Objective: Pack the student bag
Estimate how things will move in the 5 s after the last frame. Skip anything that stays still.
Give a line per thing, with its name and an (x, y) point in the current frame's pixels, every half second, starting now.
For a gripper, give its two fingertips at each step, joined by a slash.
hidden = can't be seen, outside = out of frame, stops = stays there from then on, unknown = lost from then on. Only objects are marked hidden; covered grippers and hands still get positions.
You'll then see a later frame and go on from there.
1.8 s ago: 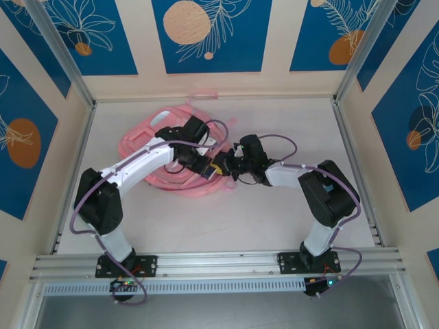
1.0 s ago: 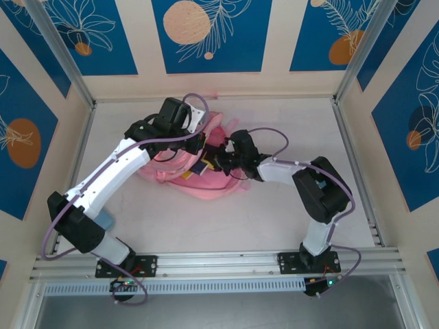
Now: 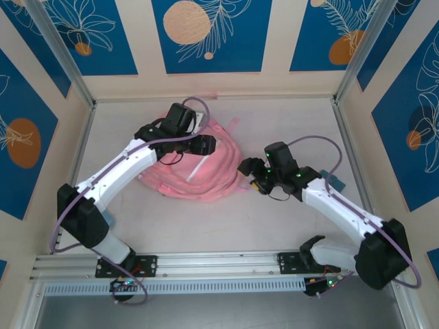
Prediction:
pink backpack: (190, 155) (190, 155) (190, 155) (205, 152) (207, 151) (206, 151) (208, 149) (209, 146) stops
robot's left gripper: (196, 143)/(212, 145) (155, 178)/(173, 172) (155, 180)/(171, 171) (173, 164)/(184, 159) (161, 164)/(177, 159) (137, 187)/(157, 176) (136, 189)/(156, 176) (154, 180)/(171, 174) (174, 174)/(184, 175) (182, 169)/(189, 171) (186, 166)/(186, 166)
robot's right gripper: (240, 170)/(251, 181) (234, 160)/(250, 167) (217, 147)/(228, 150) (235, 159)/(242, 161) (236, 155)/(249, 159) (193, 172)/(205, 164) (200, 171)/(205, 167) (204, 150)/(205, 149) (207, 144)/(208, 143) stops

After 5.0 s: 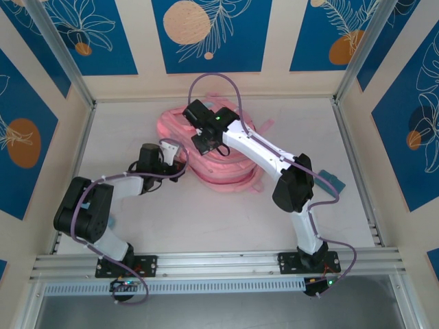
pink backpack: (210, 144) (211, 143) (213, 144) (216, 144) (219, 147) (219, 147) (219, 147) (218, 148) (218, 149) (216, 149) (214, 150)
robot's left gripper: (186, 166)/(186, 166) (189, 174)/(189, 174) (196, 182)/(197, 183) (178, 176)/(188, 179) (192, 168)/(200, 173) (199, 168)/(201, 170) (200, 170)/(200, 170) (199, 179)/(199, 179) (212, 186)/(212, 186) (214, 190)/(214, 190) (209, 194)/(209, 194)
robot's right gripper: (208, 143)/(209, 143) (208, 143)/(210, 143) (207, 142)/(208, 142) (212, 139)/(214, 138) (214, 140)/(215, 140) (214, 140)/(216, 139) (214, 140)/(215, 140) (209, 142)/(210, 142) (204, 145)/(206, 144) (208, 146)/(218, 146) (229, 175)/(240, 175)

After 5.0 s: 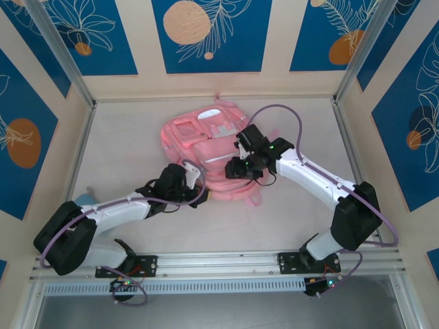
pink backpack: (214, 150) (214, 150) (214, 150) (214, 150) (215, 149) (216, 149) (221, 142) stops
robot's left gripper: (209, 194)/(209, 194) (212, 192)/(212, 192) (213, 191)/(220, 194) (192, 181)/(206, 180) (195, 184)/(202, 180) (206, 178)/(206, 178) (217, 163)/(217, 163) (220, 161)/(220, 161) (220, 162)/(220, 162) (219, 163)/(219, 163) (212, 162)/(212, 162)
robot's right gripper: (229, 175)/(240, 175) (218, 183)/(226, 183) (225, 179)/(233, 180) (238, 180)/(254, 182) (236, 182)/(252, 183) (233, 186)/(248, 186) (225, 196)/(238, 194) (231, 181)/(239, 181) (234, 179)/(236, 179) (244, 183)/(246, 183) (262, 186)/(263, 186)

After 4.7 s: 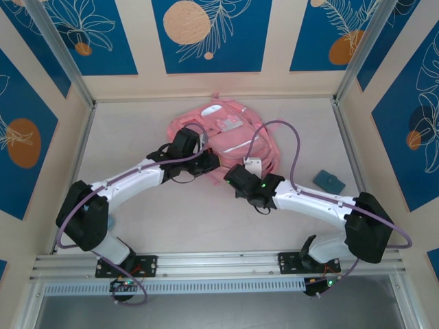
pink backpack: (224, 141) (219, 143) (215, 145) (213, 146) (212, 147) (208, 150) (204, 152) (202, 153) (201, 153) (200, 155) (198, 157)
robot's left gripper: (219, 164)/(219, 164) (202, 168)/(206, 166) (180, 182)/(191, 172) (189, 176)/(194, 172) (189, 175)/(189, 175) (171, 177)/(179, 173) (163, 184)/(175, 174) (172, 186)/(177, 181) (173, 184)/(173, 184) (169, 184)/(169, 184) (166, 189)/(166, 189)
robot's right gripper: (249, 182)/(250, 182) (248, 190)/(248, 190) (206, 186)/(207, 186) (202, 188)/(202, 188) (221, 188)/(221, 187) (222, 191)/(223, 191) (186, 192)/(186, 192) (186, 195)/(186, 195) (208, 195)/(209, 195) (229, 185)/(230, 185) (243, 176)/(243, 176)

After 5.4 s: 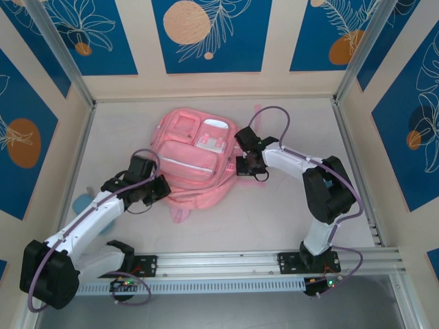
robot's left gripper: (167, 191)/(167, 191) (164, 181)/(176, 177) (191, 172)/(205, 177) (202, 172)/(214, 180) (201, 175)/(208, 180) (201, 168)/(202, 168) stops
robot's right gripper: (246, 171)/(246, 171) (243, 163)/(261, 164) (252, 168)/(274, 173) (254, 170)/(275, 178) (253, 169)/(274, 177) (249, 169)/(267, 176) (229, 148)/(243, 155) (220, 151)/(232, 157) (223, 156)/(231, 159) (226, 157)/(230, 159) (228, 160)/(230, 160)

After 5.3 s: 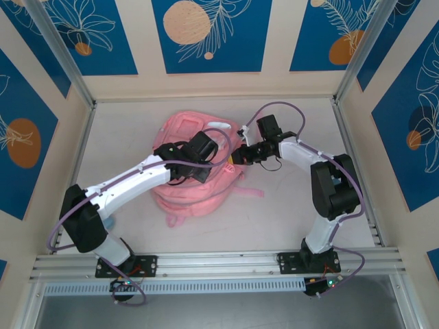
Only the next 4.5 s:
pink backpack: (198, 162) (199, 163) (203, 163) (206, 163) (209, 163) (211, 163) stops
robot's left gripper: (200, 167)/(201, 168) (203, 170)/(204, 170) (204, 170)/(204, 170) (207, 170)/(207, 171) (208, 170)/(208, 170) (210, 166)/(214, 168) (208, 163)/(221, 172) (207, 170)/(218, 180) (206, 180)/(216, 191) (207, 181)/(215, 192)
robot's right gripper: (230, 161)/(231, 161) (235, 159)/(235, 159) (236, 161)/(236, 161) (241, 161)/(241, 161) (235, 166)/(236, 166) (230, 180)/(231, 180) (248, 165)/(248, 165) (243, 171)/(253, 175) (242, 171)/(256, 176) (245, 172)/(258, 178)

